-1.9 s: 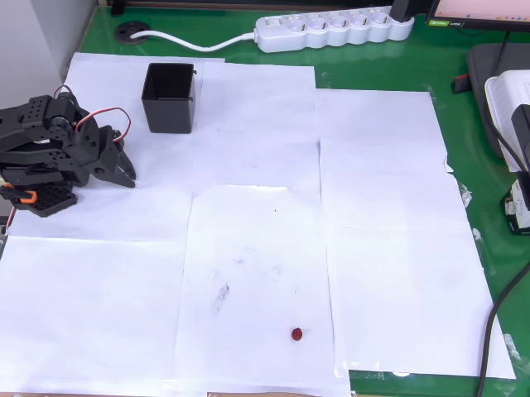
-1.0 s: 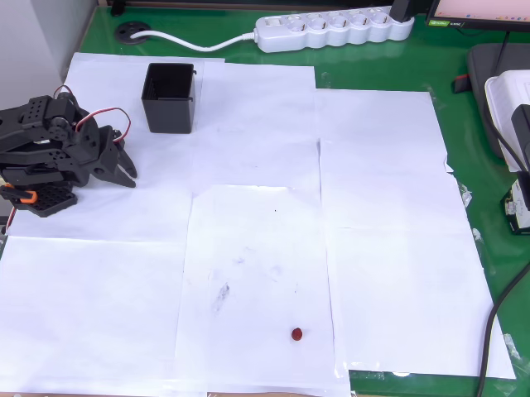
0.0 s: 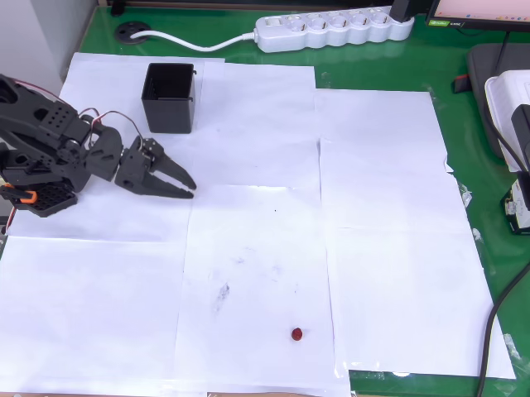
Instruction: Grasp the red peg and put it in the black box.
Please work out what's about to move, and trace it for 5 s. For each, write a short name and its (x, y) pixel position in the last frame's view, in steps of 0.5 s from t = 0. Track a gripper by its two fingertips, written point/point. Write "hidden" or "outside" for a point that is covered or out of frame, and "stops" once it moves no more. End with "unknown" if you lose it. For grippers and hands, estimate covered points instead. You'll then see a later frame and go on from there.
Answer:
black robot gripper: (193, 196)/(195, 188) (214, 237)/(218, 228) (227, 278)/(232, 269) (240, 307)/(248, 294) (255, 320)/(269, 296) (270, 332)/(290, 299) (281, 336)/(301, 299) (288, 339)/(307, 302) (292, 341)/(311, 304) (296, 343)/(314, 306) (298, 341)/(316, 308)

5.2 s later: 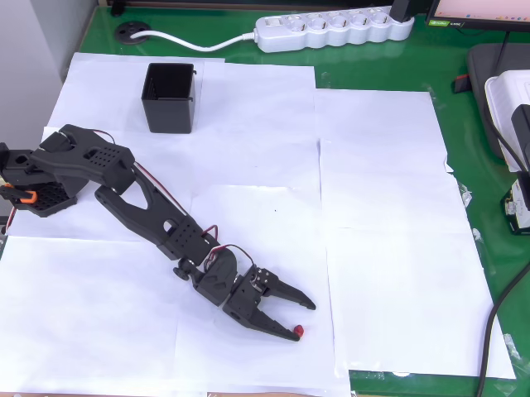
small red peg: (298, 331) (300, 327) (299, 328) (297, 327) (296, 284) (293, 127) (229, 38) (184, 59) hidden hidden hidden
black robot gripper: (299, 339)/(316, 309) (301, 336)/(316, 309) (300, 337)/(310, 318) (298, 336)/(303, 324) (295, 292)/(300, 279) (292, 136)/(295, 123) (229, 47)/(229, 34) (181, 68)/(183, 56) (163, 80)/(165, 65) (162, 85)/(164, 65) (163, 102)/(166, 85)

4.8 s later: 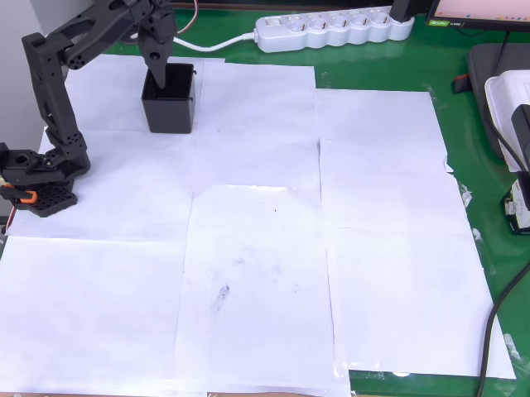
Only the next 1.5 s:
black robot gripper: (161, 88)/(164, 68) (166, 124)/(170, 112) (151, 156)/(155, 145) (137, 187)/(140, 178)

